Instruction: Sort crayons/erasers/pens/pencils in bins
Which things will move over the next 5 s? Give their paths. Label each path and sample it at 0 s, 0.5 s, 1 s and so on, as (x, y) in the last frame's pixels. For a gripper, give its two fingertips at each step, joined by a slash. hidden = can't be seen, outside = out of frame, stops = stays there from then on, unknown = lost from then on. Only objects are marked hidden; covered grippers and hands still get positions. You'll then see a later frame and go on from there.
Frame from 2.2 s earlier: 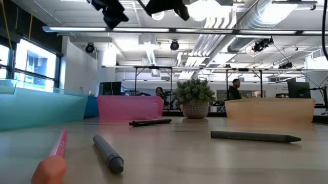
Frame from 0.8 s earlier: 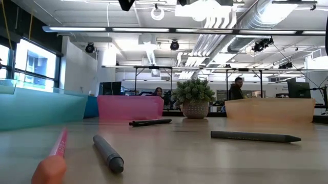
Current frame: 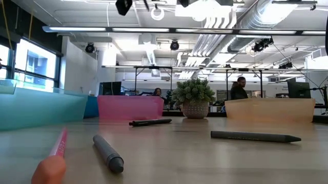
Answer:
thin dark crayon: (145, 3) (113, 47) (93, 65) (77, 82) (71, 91) hidden hidden hidden hidden hidden hidden
robot's left gripper: outside (117, 43)/(117, 42) (93, 61)/(94, 61) (80, 80)/(81, 80) (74, 91)/(74, 91) (74, 91)/(75, 91) (73, 91)/(76, 91) (77, 87)/(83, 86) (88, 73)/(94, 72) (89, 73)/(94, 72) (93, 73)/(98, 71)
robot's right gripper: outside outside/(158, 9) (155, 17)/(161, 25) (155, 21)/(161, 28) (163, 27)/(170, 35) (176, 35)/(182, 42) (191, 35)/(196, 42) (219, 44)/(222, 48) (245, 47)/(247, 48) (270, 54)/(273, 54) (318, 59)/(324, 61)

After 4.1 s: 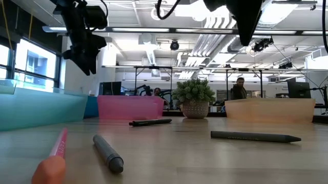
robot's left gripper: (88, 73)/(94, 72) (89, 73)/(94, 72) (94, 72)/(100, 70) (104, 59)/(110, 55) (105, 44)/(111, 36) (109, 30)/(114, 19) (106, 25)/(112, 13) stops
robot's right gripper: (246, 45)/(248, 46) (274, 56)/(278, 57) outside outside outside outside outside outside outside outside outside

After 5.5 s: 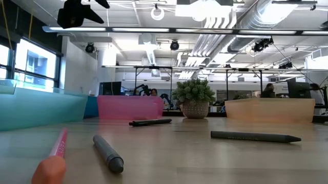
light blue pen: (327, 122) (322, 115) (312, 91) (305, 86) (304, 137) (307, 136) stops
robot's left gripper: (104, 24)/(109, 12) (103, 31)/(106, 17) (123, 18)/(124, 2) outside outside (109, 22)/(110, 9) (102, 26)/(103, 16) (100, 29)/(100, 21) stops
robot's right gripper: outside outside outside outside (320, 42)/(320, 43) (300, 19)/(300, 19) outside (327, 33)/outside outside outside outside

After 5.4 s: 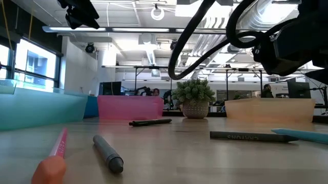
light blue pen: (307, 136) (306, 134) (305, 131) (300, 123) (242, 76) (183, 39) hidden hidden hidden hidden (83, 9)
robot's left gripper: (99, 28)/(99, 21) (98, 28)/(98, 20) (94, 29)/(93, 21) (86, 27)/(82, 16) (77, 25)/(71, 11) (73, 28)/(66, 9) (81, 23)/(70, 1) (89, 3)/outside outside outside outside
robot's right gripper: outside outside outside outside (270, 78)/(275, 80) (186, 45)/(191, 47) (142, 21)/(146, 25) outside/(108, 1) outside outside outside/(98, 3)

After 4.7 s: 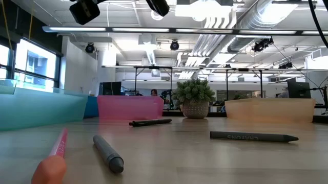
light blue pen: hidden (83, 9) (57, 34) (31, 59) hidden hidden hidden hidden hidden hidden hidden
black labelled crayon: (254, 136) (254, 136) (254, 136) (254, 136) (254, 136) (254, 136) (254, 136) (254, 136) (253, 136) (253, 136) (244, 127)
robot's left gripper: outside (90, 6)/(90, 4) (58, 43)/(57, 42) (31, 61)/(32, 61) (35, 72)/(35, 72) (31, 80)/(32, 80) (46, 58)/(48, 53) (59, 38)/(60, 31) stops
robot's right gripper: outside (97, 1)/(109, 14) (131, 28)/(143, 40) (162, 42)/(172, 51) (195, 62)/(200, 68) (219, 62)/(220, 68) (254, 91)/(250, 91) (256, 124)/(249, 122) (267, 154)/(260, 150) (265, 156)/(264, 156) (255, 132)/(255, 132)

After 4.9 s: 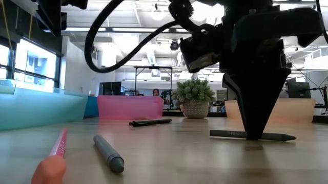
black labelled crayon: (252, 135) (210, 95) (168, 54) (130, 9) hidden hidden hidden hidden hidden (92, 46) (86, 58)
pink pencil with orange eraser cap: (54, 159) (53, 159) (53, 159) (53, 159) (46, 159) stops
robot's left gripper: (59, 38)/(59, 31) (58, 40)/(57, 34) (56, 44)/(51, 38) (64, 53)/(55, 45) (82, 26)/(71, 10) outside outside outside (98, 3)/(97, 1) (95, 44)/(95, 43) (91, 53)/(91, 52)
robot's right gripper: (258, 139)/(258, 139) (231, 108)/(231, 108) (171, 55)/(171, 55) (131, 13)/(131, 14) outside outside outside outside outside/(107, 2) (108, 9)/(117, 27) (117, 25)/(122, 39)

